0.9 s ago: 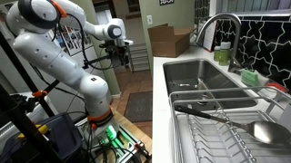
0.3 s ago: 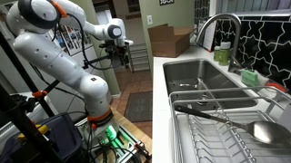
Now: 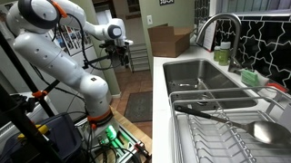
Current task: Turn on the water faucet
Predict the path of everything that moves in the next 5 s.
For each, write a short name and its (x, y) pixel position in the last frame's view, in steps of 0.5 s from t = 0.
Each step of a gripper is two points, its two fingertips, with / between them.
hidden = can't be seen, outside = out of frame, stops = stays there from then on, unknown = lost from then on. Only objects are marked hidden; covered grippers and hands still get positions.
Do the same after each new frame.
gripper: (127, 68)/(123, 66) (128, 68)/(123, 66) (136, 68)/(132, 64) (143, 67)/(140, 62) (147, 67)/(144, 61) (174, 64)/(169, 59) (178, 62)/(173, 58) (194, 61)/(188, 57) (230, 59)/(218, 54) (237, 63)/(225, 56) (237, 64)/(225, 57)

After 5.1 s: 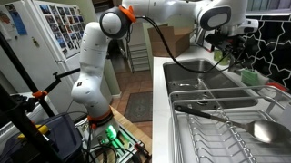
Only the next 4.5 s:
gripper: (236, 64)/(225, 57) (240, 63)/(228, 56) (243, 65)/(231, 58) (245, 66)/(233, 59) (248, 67)/(236, 60) (245, 61)/(232, 54) (222, 64)/(211, 55) (211, 64)/(200, 54) (205, 63)/(195, 51) (203, 61)/(195, 49)

